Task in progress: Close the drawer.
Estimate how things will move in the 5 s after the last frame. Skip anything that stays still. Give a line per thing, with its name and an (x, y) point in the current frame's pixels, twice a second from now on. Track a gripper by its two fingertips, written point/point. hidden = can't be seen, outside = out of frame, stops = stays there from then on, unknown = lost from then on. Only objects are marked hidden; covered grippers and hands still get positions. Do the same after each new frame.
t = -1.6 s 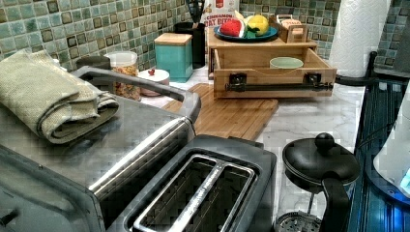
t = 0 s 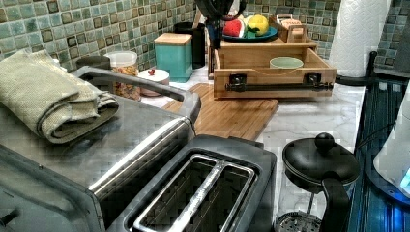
wooden drawer with black handle: (271, 73) (271, 73) (271, 73) (271, 73) (271, 73) (270, 72) (269, 70) (268, 68) (266, 65) (263, 60) (261, 56)
black robot gripper: (217, 49)/(217, 46) (224, 68)/(225, 65) (238, 88)/(238, 85) (256, 103)/(256, 99) (274, 107)/(274, 104) (278, 101)/(277, 98) (274, 96)/(274, 94) (271, 91)/(271, 89) (268, 85)/(268, 83) (264, 78)/(264, 75) (260, 72)/(260, 69)

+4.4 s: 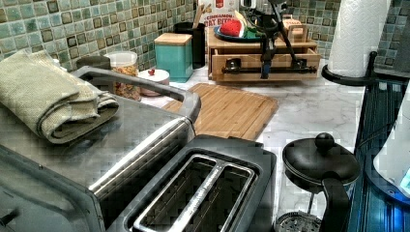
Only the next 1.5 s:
black robot gripper: (265, 79)/(265, 76) (261, 73)/(261, 70) stops

